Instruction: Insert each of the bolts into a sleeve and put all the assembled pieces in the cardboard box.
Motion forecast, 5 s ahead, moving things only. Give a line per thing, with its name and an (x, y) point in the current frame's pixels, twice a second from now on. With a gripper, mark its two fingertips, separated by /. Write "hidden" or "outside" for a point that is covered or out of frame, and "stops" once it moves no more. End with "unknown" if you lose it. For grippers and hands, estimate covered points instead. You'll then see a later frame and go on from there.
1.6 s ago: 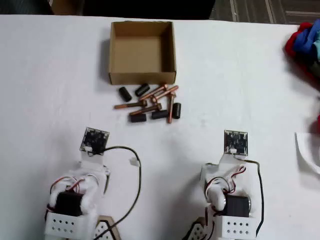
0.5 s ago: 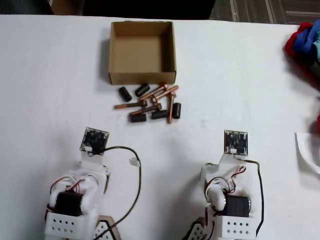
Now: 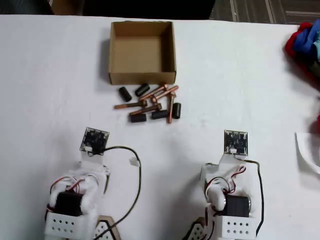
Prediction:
left gripper: (90, 169)/(93, 170) (89, 166)/(92, 167) (89, 164)/(92, 165) (56, 115)/(59, 115) (46, 101)/(49, 102) (54, 113)/(57, 115) (61, 125)/(64, 126) (62, 119)/(68, 121) (58, 121)/(71, 123) (55, 123)/(74, 126) (57, 126)/(78, 129)
right gripper: (217, 166)/(221, 166) (217, 166)/(221, 166) (217, 166)/(221, 166) (217, 166)/(221, 166) (217, 166)/(221, 166) (215, 155)/(222, 155) (208, 139)/(220, 138) (198, 135)/(210, 131) (184, 121)/(197, 117) (172, 111)/(186, 106) (170, 112)/(184, 108)

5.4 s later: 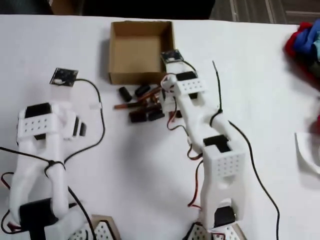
copper bolt: (174, 106) (187, 106) (188, 106) (185, 105) (182, 105) stops
black sleeve: (178, 110) (193, 110) (195, 109) (197, 110) (199, 112) (204, 111) (209, 110) (214, 109) hidden hidden hidden
black sleeve: (138, 118) (138, 118) (138, 118) (138, 118) (138, 118) (138, 118) (138, 118) (138, 118) (138, 118) (139, 118) (141, 128)
left gripper: (58, 128)/(80, 131) (58, 128)/(80, 131) (58, 127)/(80, 130) (58, 127)/(80, 130) (58, 127)/(80, 130) (69, 128)/(89, 133) (79, 129)/(97, 136) (90, 130)/(106, 139) (111, 106)/(127, 115) (118, 102)/(132, 112) (118, 102)/(131, 113)
right gripper: (171, 110)/(185, 107) (184, 108)/(199, 106) (190, 108)/(201, 107) (193, 110)/(202, 109) (195, 113)/(203, 111) (200, 112)/(208, 110) (205, 111)/(213, 110) (210, 110)/(218, 109) (206, 129)/(214, 127) stops

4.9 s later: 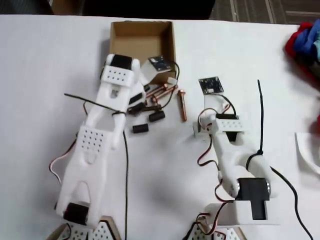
copper bolt: (131, 105) (125, 103) (121, 101) (118, 99) (117, 98) (117, 97) (115, 98) (113, 102) (103, 122) (101, 125) (101, 125)
copper bolt: (146, 109) (138, 105) (134, 103) (135, 101) (136, 100) (135, 101) (129, 108) (129, 110) (129, 113) stops
left gripper: (120, 102)/(133, 113) (112, 100)/(124, 111) (107, 101)/(119, 112) (107, 97)/(120, 109) (108, 90)/(122, 101) (106, 90)/(120, 100) (100, 98)/(112, 108) (103, 106)/(107, 111) (94, 127)/(97, 131) (95, 127)/(100, 132) (99, 123)/(105, 129)

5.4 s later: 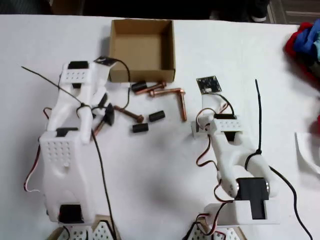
copper bolt: (101, 125) (105, 122) (109, 118) (112, 115) (111, 106) hidden (117, 85) (117, 74) (119, 59) (133, 51) (145, 42)
black sleeve: hidden hidden hidden hidden hidden hidden (170, 97) (167, 89) (164, 76) stops
left gripper: (102, 119)/(109, 125) (104, 118)/(111, 123) (107, 116)/(112, 120) (109, 115)/(113, 119) (108, 107)/(112, 111) (107, 99)/(111, 102) (111, 90)/(116, 92) (114, 73)/(120, 75) (116, 58)/(122, 59) (130, 50)/(136, 52) (142, 39)/(149, 41)
right gripper: (203, 128)/(211, 127) (203, 128)/(211, 127) (203, 128)/(211, 127) (203, 128)/(211, 127) (203, 128)/(211, 127) (203, 128)/(211, 127) (181, 112)/(189, 109) (163, 92)/(171, 88) (160, 78)/(169, 75) stops

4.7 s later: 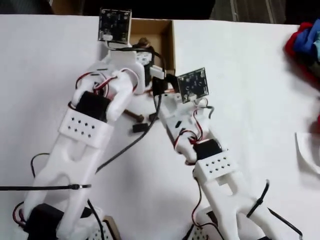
copper bolt: (142, 47) (147, 38) (156, 43) (157, 47) (156, 50) (159, 51) (162, 55) (165, 59) (169, 67) (169, 73) (176, 52)
black sleeve: (162, 76) (163, 77) hidden hidden hidden hidden hidden hidden hidden (169, 76) (176, 53)
left gripper: (138, 46)/(145, 47) (145, 34)/(151, 37) (153, 41)/(159, 43) (154, 45)/(161, 47) (153, 49)/(159, 51) (156, 50)/(162, 52) (158, 56)/(165, 58) (161, 60)/(168, 62) (157, 57)/(174, 62) (113, 39)/(138, 46) (79, 80)/(103, 83)
right gripper: (158, 77)/(167, 74) (158, 78)/(168, 75) (159, 79)/(168, 76) (159, 79)/(169, 76) (159, 79)/(169, 76) (161, 78)/(170, 75) (163, 78)/(172, 75) (165, 78)/(174, 75) (168, 76)/(177, 73) (165, 75)/(174, 73) (172, 54)/(181, 52)

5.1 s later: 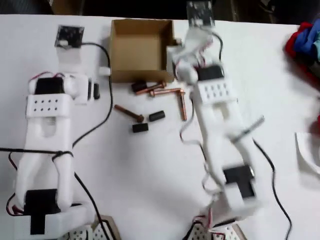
copper bolt: (178, 47) (169, 45) (160, 42) (159, 48) (163, 53) (152, 61) (149, 63) (149, 63) (149, 64) (147, 64) (146, 64)
black sleeve: (178, 47) (168, 44) (159, 40) (158, 45) (162, 51) (151, 60) (149, 63) (149, 63) (148, 63) (146, 63) (146, 64)
left gripper: (73, 91)/(97, 93) (74, 103)/(96, 105) (74, 115)/(96, 116) (76, 117)/(97, 118) (77, 117)/(98, 118) (77, 117)/(98, 118) (77, 117)/(98, 118) (77, 117)/(98, 118) (77, 117)/(98, 118) (75, 117)/(97, 118) (68, 119)/(90, 117)
right gripper: (174, 49)/(182, 47) (165, 46)/(173, 44) (156, 44)/(164, 41) (155, 49)/(163, 46) (159, 54)/(167, 52) (155, 58)/(172, 53) (163, 59)/(182, 54) (175, 58)/(192, 56) (183, 58)/(200, 56) (181, 58)/(196, 56) (181, 54)/(191, 53)

